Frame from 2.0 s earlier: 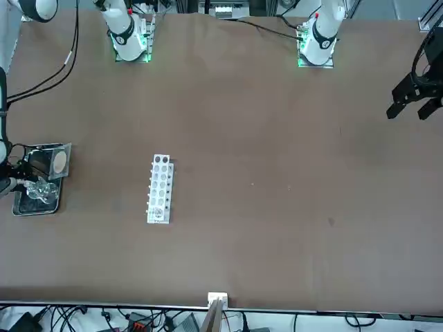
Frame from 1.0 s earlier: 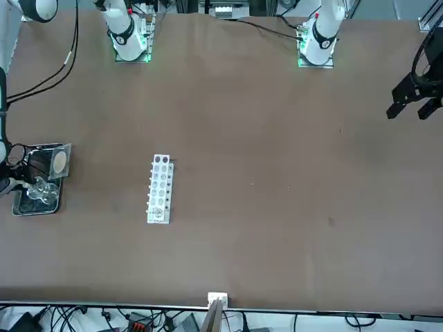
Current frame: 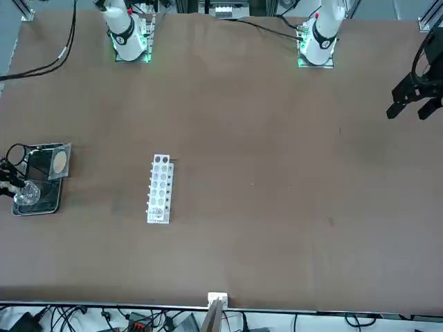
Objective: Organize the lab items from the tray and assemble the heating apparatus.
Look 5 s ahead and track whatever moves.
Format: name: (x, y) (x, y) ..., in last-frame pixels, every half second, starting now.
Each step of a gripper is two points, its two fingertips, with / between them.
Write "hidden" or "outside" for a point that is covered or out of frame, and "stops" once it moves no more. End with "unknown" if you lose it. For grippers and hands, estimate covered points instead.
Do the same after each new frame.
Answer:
glass alcohol lamp: (26, 192) (42, 185) (66, 181) (87, 178) (100, 175) (104, 170) stops
left gripper: (24, 185)/(15, 196) (39, 176)/(30, 187) (66, 172)/(56, 183) (88, 170)/(79, 180) (102, 167)/(93, 176) (106, 164)/(97, 172) (107, 162)/(98, 172) (108, 161)/(96, 173) (91, 158)/(76, 171) (68, 156)/(48, 169) (43, 145)/(22, 156)

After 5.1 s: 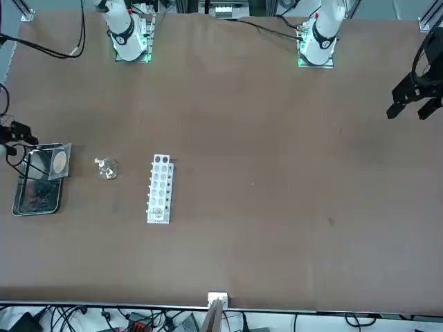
left gripper: (37, 142)/(16, 153) (33, 137)/(13, 149) (30, 138)/(11, 149) (27, 141)/(7, 151) (27, 145)/(7, 154) (27, 149)/(7, 157) (25, 154)/(13, 158) (23, 158)/(19, 160) (26, 162)/(18, 164) (29, 163)/(18, 165) (30, 161)/(18, 165)

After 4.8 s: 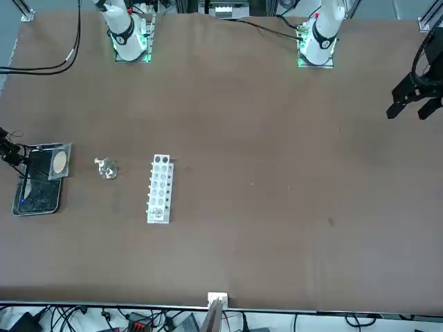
black metal tripod stand: (26, 160) (26, 160) (26, 160) (26, 160) (26, 160) (26, 160) (25, 160) (25, 160) (24, 159) (15, 162) (5, 165)
left gripper: (30, 161)/(19, 165) (30, 160)/(18, 165) (30, 161)/(17, 165) (30, 162)/(17, 165) (29, 163)/(14, 164) (29, 163)/(10, 163) (28, 163)/(12, 164) (27, 163)/(14, 164) (27, 163)/(17, 165) (20, 167)/(14, 169) (7, 170)/(4, 173)

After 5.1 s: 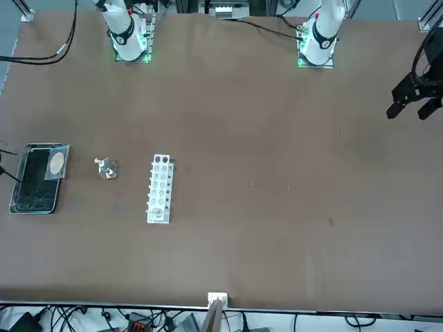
black metal tripod stand: (2, 166) (15, 172) (38, 174) (59, 169) (79, 159) (91, 155) (95, 157) (100, 159) (103, 160) (107, 165) (107, 165)
left gripper: (4, 170)/(1, 174) (16, 180)/(11, 183) (41, 183)/(37, 187) (62, 178)/(58, 181) (81, 167)/(77, 171) (95, 162)/(91, 166) (100, 164)/(96, 167) (106, 166)/(103, 168) (109, 167)/(106, 169) (110, 169)/(106, 171) (106, 171)/(102, 174)

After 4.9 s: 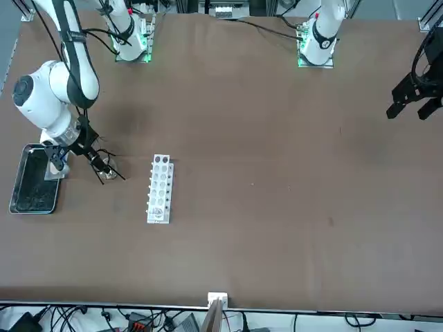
left gripper: (110, 170)/(106, 173) (94, 175)/(90, 178) (59, 171)/(55, 175) (54, 173)/(48, 178) (65, 165)/(60, 172) (69, 160)/(65, 167) (73, 162)/(69, 168) (73, 164)/(69, 171) (70, 166)/(66, 172) (65, 167)/(63, 172) (57, 170)/(55, 173)

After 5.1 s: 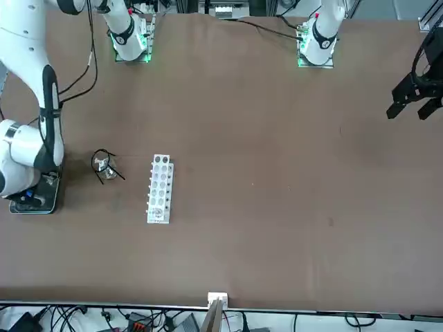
wire gauze with white centre: (48, 167) (37, 168) hidden hidden (73, 165) (85, 164) (91, 163) (93, 161) (94, 160) stops
left gripper: (55, 170)/(53, 173) (44, 171)/(42, 174) (46, 169)/(44, 172) (58, 167)/(57, 170) (76, 165)/(76, 167) (90, 162)/(89, 165) (97, 160)/(96, 163) (98, 158)/(97, 161) (99, 158)/(98, 161) stops

